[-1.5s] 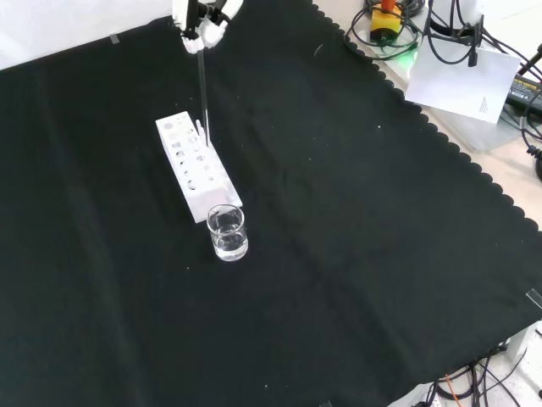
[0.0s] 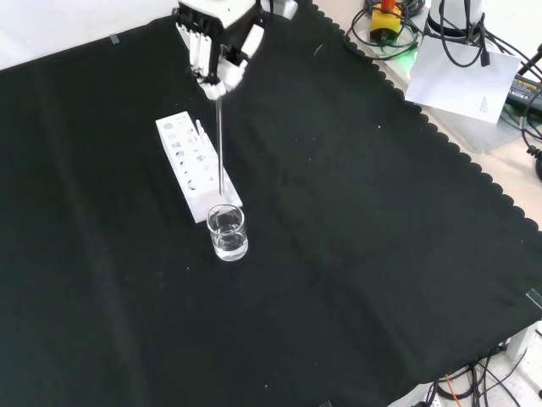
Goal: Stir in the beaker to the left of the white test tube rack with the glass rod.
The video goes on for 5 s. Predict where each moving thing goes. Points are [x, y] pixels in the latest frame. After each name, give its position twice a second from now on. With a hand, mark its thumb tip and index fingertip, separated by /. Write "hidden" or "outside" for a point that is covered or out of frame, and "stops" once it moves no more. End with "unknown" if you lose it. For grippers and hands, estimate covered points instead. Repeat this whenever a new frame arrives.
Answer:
glass stirring rod: [219, 125] [227, 145] [229, 162] [223, 169] [213, 171] [216, 179] [222, 186] [214, 189] [210, 181] [222, 185] [226, 193]
white five-fingered robot hand: [224, 86]/[215, 94] [231, 110]/[223, 118] [232, 131]/[224, 139] [224, 139]/[217, 148] [214, 142]/[207, 151] [217, 150]/[210, 160] [223, 159]/[216, 169] [214, 163]/[207, 173] [209, 155]/[202, 165] [222, 159]/[216, 170] [227, 168]/[220, 179]

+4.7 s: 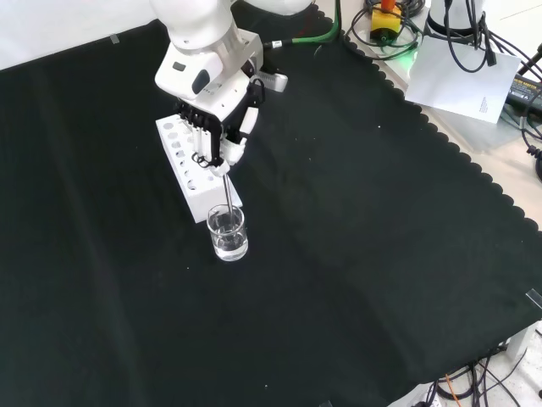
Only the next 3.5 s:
glass stirring rod: [227, 187] [220, 196] [214, 191] [225, 188] [220, 192] [212, 194] [216, 185] [229, 187]
white five-fingered robot hand: [228, 160]/[221, 171] [221, 170]/[214, 181] [215, 165]/[207, 176] [226, 162]/[219, 172] [221, 167]/[213, 177] [212, 169]/[204, 179] [215, 158]/[208, 169] [229, 161]/[223, 172]

